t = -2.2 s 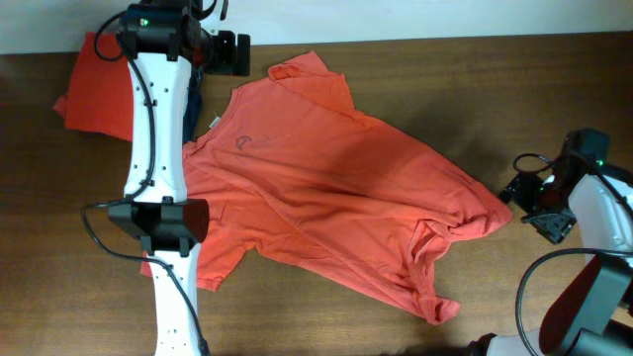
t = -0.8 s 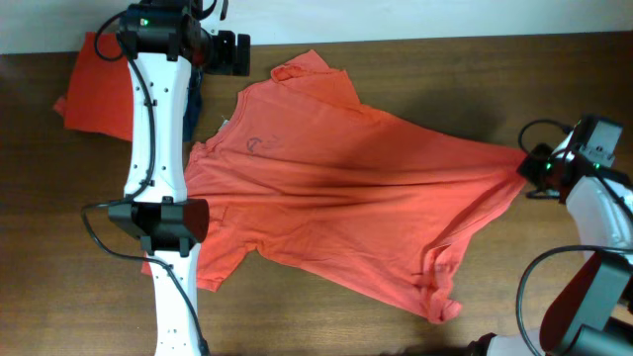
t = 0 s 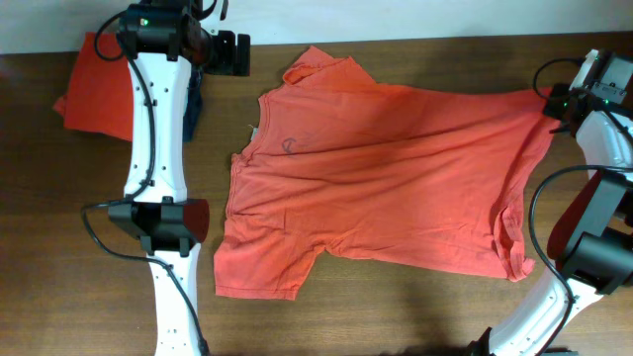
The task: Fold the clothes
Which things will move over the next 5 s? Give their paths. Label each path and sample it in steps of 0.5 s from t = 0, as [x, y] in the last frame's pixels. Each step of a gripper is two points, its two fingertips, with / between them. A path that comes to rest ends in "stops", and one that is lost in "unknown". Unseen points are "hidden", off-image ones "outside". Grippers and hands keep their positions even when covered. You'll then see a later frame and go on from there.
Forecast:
robot's left gripper: [197, 60]/[245, 62] [197, 61]/[245, 62] [197, 61]/[245, 62] [197, 61]/[245, 62] [197, 61]/[245, 62] [197, 61]/[245, 62] [202, 75]/[248, 75] [259, 169]/[259, 169] [274, 192]/[274, 192] stops
robot's right gripper: [559, 99]/[574, 103] [573, 122]/[623, 146] [546, 186]/[596, 216] [488, 209]/[490, 209] [486, 229]/[486, 229] [501, 227]/[501, 227] [483, 224]/[483, 224] [481, 222]/[482, 222] [485, 215]/[485, 216] [508, 217]/[509, 218] [582, 212]/[582, 212]

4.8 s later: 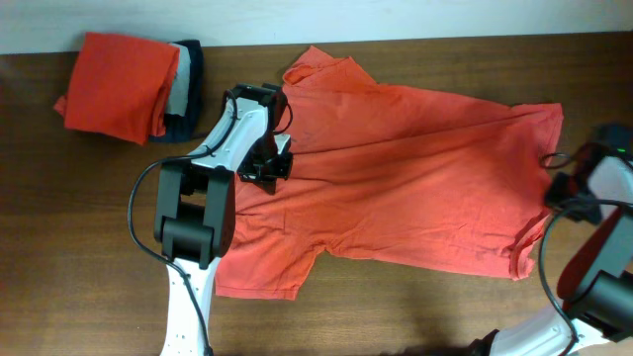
robot's left gripper: [273, 193]/[273, 193] [273, 193]/[273, 193] [273, 193]/[273, 193] [268, 193]/[268, 193] [264, 192]/[264, 192] [263, 192]/[263, 192] [263, 192]/[263, 192] [258, 191]/[258, 191] [245, 95]/[263, 95] [275, 89]/[275, 89] [292, 87]/[292, 87]
robot's right gripper: [561, 214]/[561, 214] [541, 211]/[541, 211] [514, 242]/[514, 242] [566, 252]/[566, 253] [516, 234]/[516, 234] [523, 260]/[523, 260] [557, 270]/[557, 271] [594, 236]/[610, 259] [559, 194]/[583, 224] [529, 172]/[568, 199] [531, 173]/[570, 200]

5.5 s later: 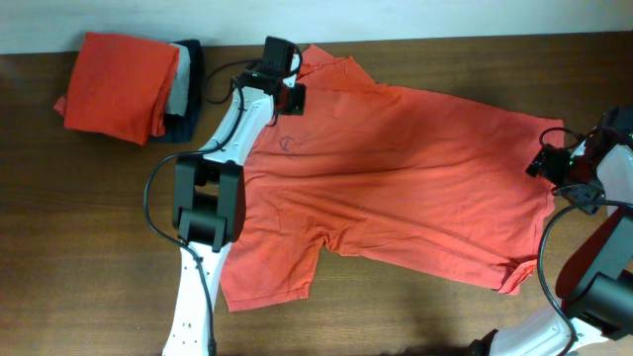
robot's left gripper: [291, 100]/[291, 100] [280, 137]/[280, 137] [269, 174]/[269, 174] [276, 88]/[281, 89] [287, 80]/[291, 82] [293, 96]/[306, 100] [294, 96]/[309, 102] [291, 98]/[304, 102] [298, 102]/[298, 102] [304, 81]/[304, 81] [312, 59]/[312, 59]

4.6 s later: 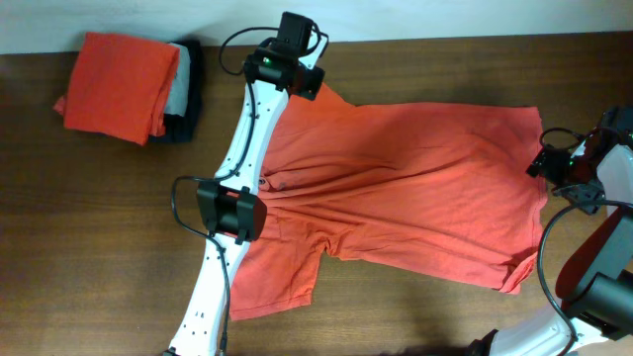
robot's left gripper: [307, 78]/[307, 78] [315, 55]/[315, 55] [322, 65]/[325, 67] [272, 71]/[311, 84] [264, 76]/[276, 82] [270, 94]/[288, 109] [280, 98]/[297, 113] [284, 95]/[302, 111] [288, 97]/[299, 108] [293, 97]/[296, 100] [284, 72]/[287, 75]

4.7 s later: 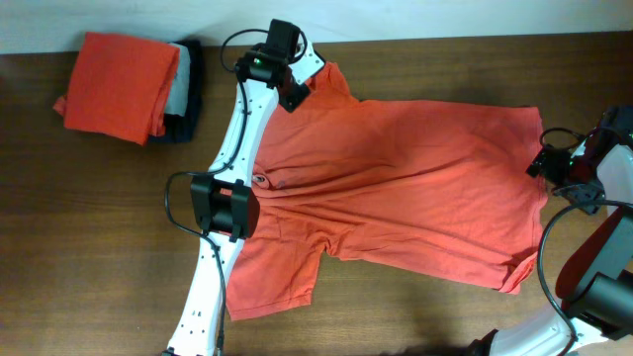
robot's left gripper: [292, 90]/[294, 92] [284, 57]/[288, 60] [284, 54]/[289, 56] [268, 50]/[289, 55] [285, 41]/[289, 42] [296, 72]/[296, 72] [298, 88]/[298, 88] [302, 64]/[304, 65] [256, 25]/[292, 29] [177, 37]/[244, 42] [173, 65]/[240, 70]
robot's right gripper: [531, 173]/[571, 200] [531, 173]/[570, 200] [531, 173]/[570, 200] [531, 173]/[570, 200] [531, 173]/[570, 200] [531, 173]/[570, 200] [531, 173]/[570, 200] [531, 173]/[570, 200] [531, 173]/[570, 200] [534, 167]/[573, 194] [498, 162]/[527, 188]

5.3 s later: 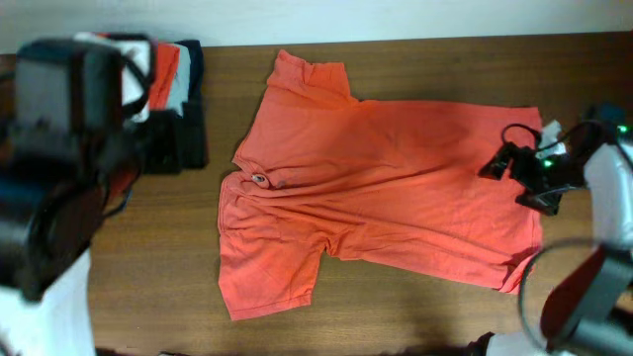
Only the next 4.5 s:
robot's left gripper: [121, 119]/[197, 116] [184, 150]/[239, 146] [197, 159]/[249, 154] [198, 159]/[250, 154] [201, 191]/[252, 186] [215, 232]/[264, 226] [230, 226]/[275, 219] [231, 272]/[276, 263] [216, 294]/[264, 287] [221, 307]/[257, 302]
robot's right gripper: [479, 173]/[515, 199] [392, 200]/[402, 199] [382, 236]/[382, 236] [398, 265]/[398, 265] [408, 285]/[408, 285] [421, 240]/[429, 240] [519, 266]/[526, 273] stops

